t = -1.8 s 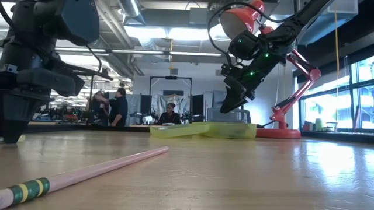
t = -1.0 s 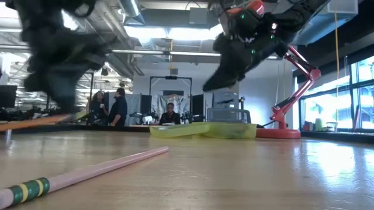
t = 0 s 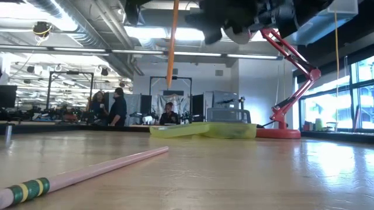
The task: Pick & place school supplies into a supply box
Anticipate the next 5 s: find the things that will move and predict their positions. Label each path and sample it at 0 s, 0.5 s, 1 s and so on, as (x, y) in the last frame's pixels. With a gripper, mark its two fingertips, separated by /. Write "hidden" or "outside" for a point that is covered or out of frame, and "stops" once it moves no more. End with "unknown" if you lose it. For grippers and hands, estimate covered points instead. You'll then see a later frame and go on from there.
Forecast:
orange pencil: (174, 35) (181, 26) (187, 18) (189, 16) (190, 24) (204, 48) (217, 72) (215, 94) (215, 111) (221, 118) hidden
yellow-green supply box with hinged lid: (203, 130) (203, 130) (203, 130) (203, 130) (203, 130) (203, 130) (203, 130) (204, 130) (208, 131) (215, 131) (215, 131)
robot's left gripper: outside outside outside outside outside (175, 4)/outside (161, 29)/(158, 10) (157, 29)/(154, 8) (156, 31)/(152, 11) stops
robot's right gripper: (198, 8)/(185, 21) outside/(178, 9) outside/(178, 3) outside (179, 1)/(178, 3) (184, 19)/(184, 21) (209, 66)/(209, 67) (213, 98)/(213, 99) (217, 117)/(218, 118) (224, 123)/(225, 123) (226, 125)/(227, 125)

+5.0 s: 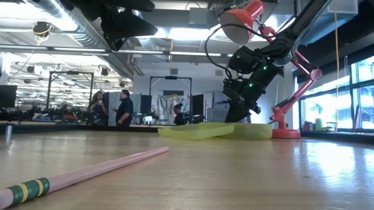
pink pencil: (84, 174) (84, 174) (84, 174) (84, 174) (83, 171) (85, 157) (101, 153) (130, 152) (159, 150) (182, 149) (183, 149)
robot's left gripper: (156, 32)/(152, 11) (153, 46)/(151, 26) (137, 98)/(141, 83) (141, 132)/(156, 127) (118, 166)/(128, 168) (112, 168)/(112, 168) (124, 166)/(124, 166) (181, 157)/(181, 157) (202, 151)/(202, 151) (205, 150)/(206, 150) (206, 149)/(206, 150)
robot's right gripper: (226, 125)/(227, 125) (219, 111)/(220, 111) (213, 99)/(212, 100) (225, 111)/(225, 111) (232, 97)/(231, 97) (242, 54)/(240, 56) (251, 67)/(248, 69) (265, 81)/(261, 83) (247, 138)/(243, 139) (239, 144)/(236, 144) (239, 137)/(228, 139)

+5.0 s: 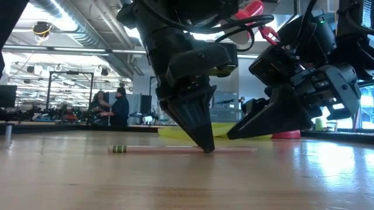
pink pencil: (183, 149) (192, 148) (193, 147) (199, 140) (215, 123) (230, 105) (235, 119) (237, 126) stops
robot's left gripper: (206, 149)/(206, 150) (216, 145)/(217, 146) (216, 143)/(217, 144) (215, 142)/(217, 142) (191, 93)/(192, 93) (180, 64)/(181, 59) (178, 69)/(179, 66) (178, 70)/(178, 67) (172, 82)/(173, 80) (161, 122)/(161, 122) (181, 141)/(181, 141)
robot's right gripper: (239, 137)/(228, 139) (232, 153)/(223, 152) (230, 158)/(227, 158) (231, 160)/(230, 159) (234, 125)/(234, 126) (239, 101)/(239, 101) (243, 115)/(244, 115) (243, 126)/(244, 125) (241, 126)/(245, 126) (234, 122)/(238, 122) (229, 122)/(231, 122)

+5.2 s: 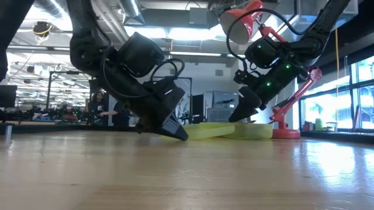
robot's left gripper: (185, 139)/(186, 139) (186, 138)/(187, 138) (186, 137)/(186, 137) (187, 137)/(187, 137) (187, 137)/(187, 137) (189, 135)/(189, 135) (194, 132)/(194, 132) (196, 126)/(196, 126) (187, 134)/(188, 134) stops
robot's right gripper: (229, 122)/(231, 122) (227, 121)/(228, 120) (234, 125)/(230, 121) (233, 125)/(233, 122) (227, 143)/(229, 140) (214, 143)/(217, 141) (212, 138)/(216, 136) (206, 122)/(210, 121) (203, 126)/(206, 125) (212, 138)/(217, 137) (206, 127)/(211, 127)

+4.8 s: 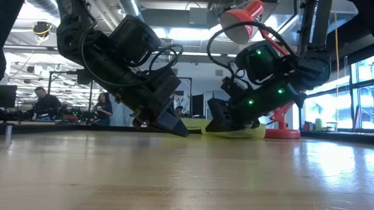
yellow-green supply box with hinged lid: (210, 128) (209, 130) (210, 130) (210, 130) (209, 129) (216, 123) (226, 117) (231, 118) (232, 123) (233, 128) (235, 128)
robot's left gripper: (187, 135)/(187, 135) (179, 139)/(179, 139) (174, 136)/(174, 136) (173, 135)/(173, 135) (170, 134)/(170, 134) (178, 115)/(178, 115) (203, 101)/(203, 101) (213, 100)/(213, 100) (220, 116)/(220, 116) (218, 118)/(218, 118) (210, 126)/(210, 126)
robot's right gripper: (206, 132)/(211, 132) (209, 126)/(215, 126) (210, 126)/(215, 126) (208, 127)/(214, 127) (204, 126)/(208, 126) (203, 124)/(207, 125) (201, 126)/(205, 124) (196, 141)/(196, 139) (203, 150)/(202, 148) (209, 138)/(208, 138) (250, 86)/(248, 89)

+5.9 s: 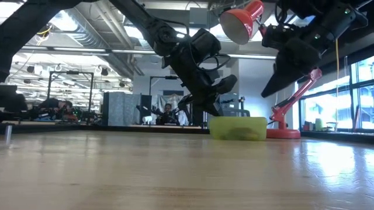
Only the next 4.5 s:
robot's left gripper: (218, 124)/(218, 124) (223, 109)/(223, 109) (201, 120)/(201, 120) (210, 120)/(210, 120) (202, 123)/(202, 123) (200, 75)/(200, 75) (159, 52)/(159, 52) (127, 49)/(127, 49) (119, 33)/(119, 33) (120, 34)/(120, 34)
robot's right gripper: (262, 96)/(262, 97) (268, 90)/(267, 91) (288, 89)/(287, 90) (288, 89)/(287, 90) (291, 90)/(289, 91) (305, 70)/(297, 73) (334, 66)/(320, 70) (344, 36)/(328, 44) (344, 38)/(329, 46) (329, 30)/(317, 37)

